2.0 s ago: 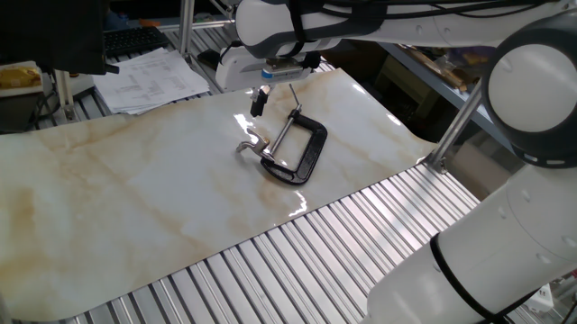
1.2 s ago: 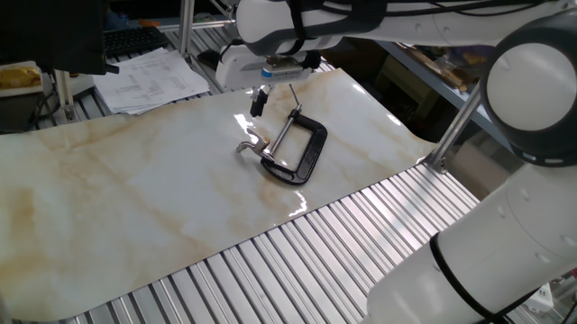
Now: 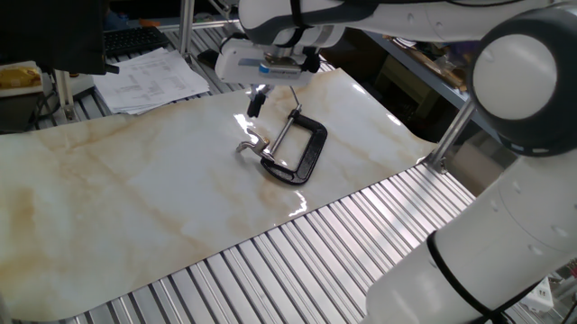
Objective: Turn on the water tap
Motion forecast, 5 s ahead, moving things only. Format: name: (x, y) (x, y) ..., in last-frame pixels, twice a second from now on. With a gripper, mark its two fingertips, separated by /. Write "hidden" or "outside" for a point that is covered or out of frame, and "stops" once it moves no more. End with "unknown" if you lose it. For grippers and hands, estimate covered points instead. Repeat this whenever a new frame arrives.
gripper: (252, 115)/(252, 115) (254, 105)/(254, 105) (251, 104)/(251, 104) (248, 93)/(248, 93) (249, 91)/(249, 91) (248, 91)/(248, 91) (249, 92)/(249, 92) (249, 92)/(249, 92) (248, 92)/(248, 92) (247, 94)/(247, 94) (245, 99)/(245, 99)

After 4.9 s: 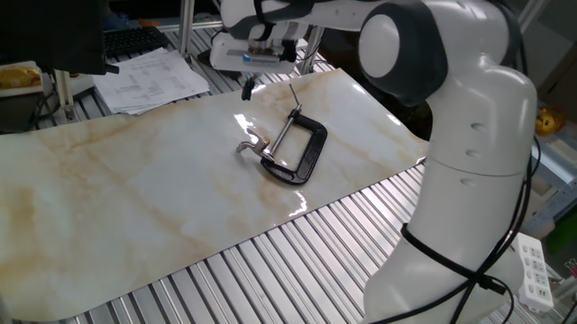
gripper: (245, 99)/(245, 99) (241, 109)/(241, 109) (239, 115)/(239, 115) (240, 120)/(240, 120) (240, 123)/(240, 123) (240, 123)/(240, 123) (240, 123)/(240, 123) (242, 131)/(242, 131) (244, 135)/(244, 135) (246, 139)/(246, 139) (250, 149)/(250, 149)

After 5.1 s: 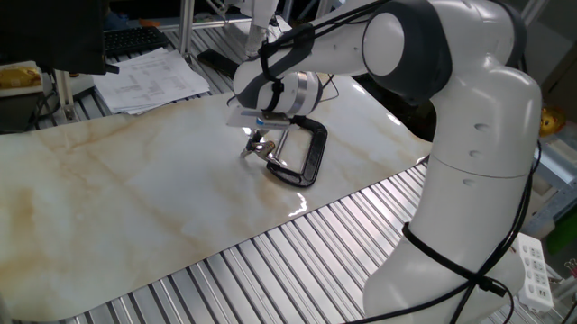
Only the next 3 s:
gripper: (250, 149)/(250, 149) (253, 155)/(253, 155) (255, 159)/(255, 159) (256, 159)/(256, 159) (256, 159)/(256, 159) (259, 148)/(259, 148) (263, 135)/(263, 135)

